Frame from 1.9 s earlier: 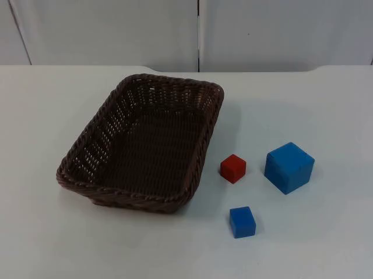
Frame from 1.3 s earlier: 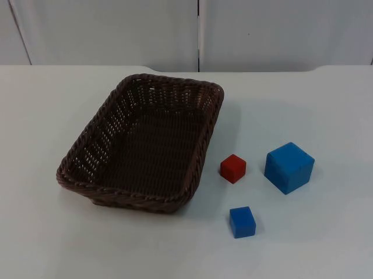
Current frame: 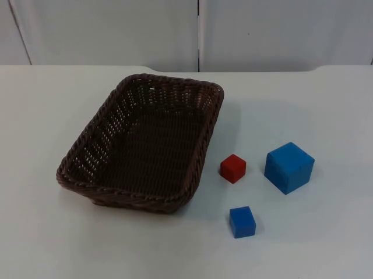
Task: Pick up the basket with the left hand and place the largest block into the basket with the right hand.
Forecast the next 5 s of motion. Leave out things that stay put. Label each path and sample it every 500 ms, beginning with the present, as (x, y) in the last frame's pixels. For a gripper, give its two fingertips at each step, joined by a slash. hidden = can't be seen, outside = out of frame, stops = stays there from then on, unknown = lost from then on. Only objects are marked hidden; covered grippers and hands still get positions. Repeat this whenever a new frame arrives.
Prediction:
robot's left gripper: outside outside outside outside outside (34, 30)/(92, 33) (56, 89)/(106, 95) (85, 106)/(127, 111) (99, 110)/(138, 115) (102, 135)/(139, 140) (108, 138)/(133, 140)

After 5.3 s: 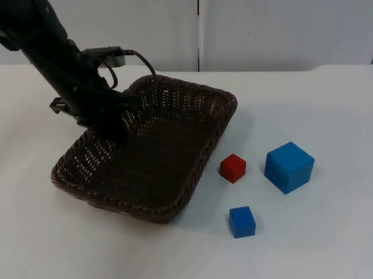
dark brown wicker basket: (147, 149) (143, 134) (139, 109) (133, 131) (125, 166) (120, 187) stops
robot's left gripper: (119, 139)/(124, 139) (115, 129)/(121, 130) (110, 90)/(117, 89) (104, 118)/(111, 117) (90, 139)/(98, 137) (78, 183)/(87, 181) (79, 180)/(88, 178) stops

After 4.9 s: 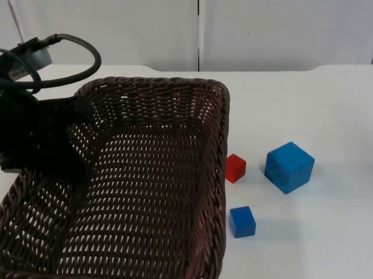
large blue cube: (289, 167) (289, 167) (289, 167) (291, 167) (294, 167) (299, 144) (313, 72) (305, 17) (246, 23) (186, 30) (161, 55)
robot's right gripper: outside (334, 109)/outside (291, 160)/(333, 143) (277, 173)/(313, 151) (272, 175)/(300, 160) (278, 173)/(298, 164) (291, 74)/(315, 66) (307, 23)/(333, 16) (296, 29)/(323, 21) (186, 22)/(212, 7) (134, 84)/(159, 65)

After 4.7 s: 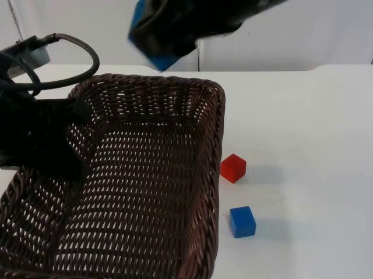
dark brown wicker basket: (112, 181) (111, 182) (111, 183) (111, 183) (111, 180) (112, 171) (120, 160) (131, 152) (133, 164) stops
large blue cube: (163, 33) (161, 70) (159, 108) (157, 130) (156, 127) (151, 115) (155, 113) (163, 113) (163, 127) stops
robot's left gripper: (75, 176)/(84, 174) (75, 176)/(83, 174) (74, 177)/(82, 175) (74, 177)/(82, 175) (74, 177)/(82, 175) (70, 160)/(79, 158) (86, 144)/(94, 142) (97, 147)/(104, 146) (85, 148)/(117, 142) (69, 101)/(108, 95) (56, 63)/(100, 56)
robot's right gripper: (145, 39)/(172, 22) (135, 102)/(158, 83) (129, 116)/(164, 86) (133, 65)/(172, 35) (150, 37)/(190, 7) (151, 40)/(192, 11) outside outside outside outside outside

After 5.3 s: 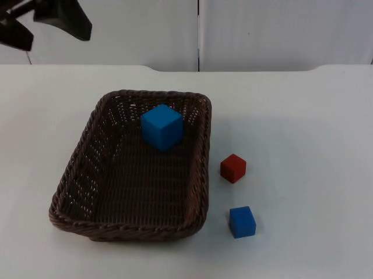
robot's left gripper: (41, 40)/(89, 32) outside/(41, 2) outside outside outside outside outside outside outside stops

